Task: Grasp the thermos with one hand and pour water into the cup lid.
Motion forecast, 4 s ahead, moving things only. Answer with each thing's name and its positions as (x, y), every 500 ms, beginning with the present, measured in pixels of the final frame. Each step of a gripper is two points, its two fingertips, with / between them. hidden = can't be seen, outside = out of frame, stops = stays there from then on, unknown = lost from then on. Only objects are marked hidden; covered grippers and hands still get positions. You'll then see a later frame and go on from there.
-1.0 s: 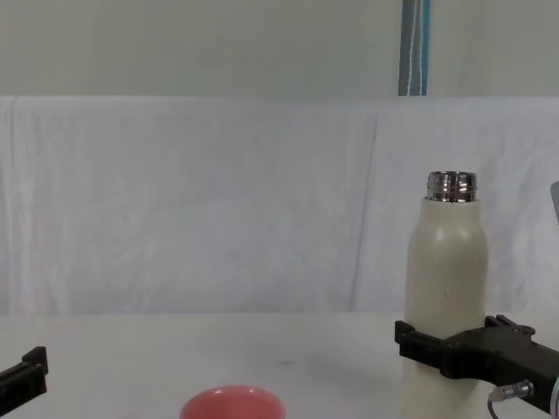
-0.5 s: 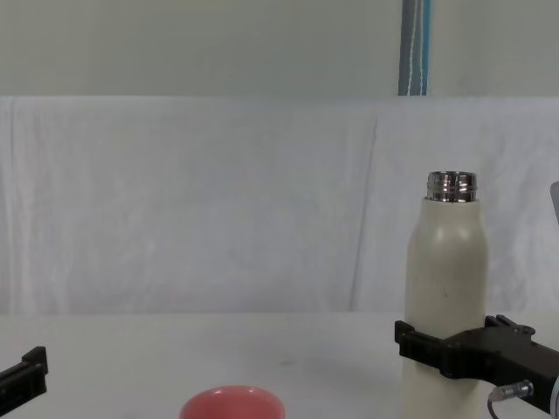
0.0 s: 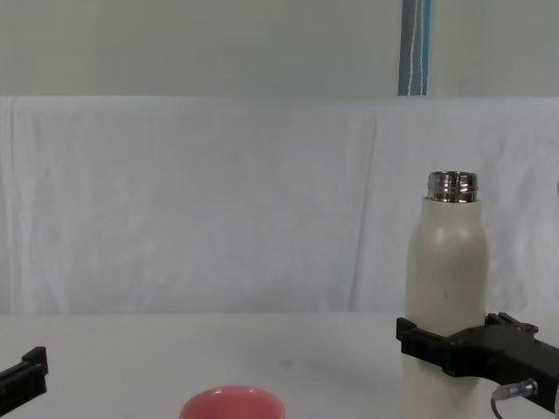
robot's right gripper: (397, 319)/(461, 312) (401, 320)/(464, 313) (413, 328)/(478, 321) (431, 328)/(497, 322) (440, 326)/(508, 319) (451, 315)/(523, 308) (443, 320)/(516, 310) (418, 321)/(491, 309) (408, 341)/(480, 326)

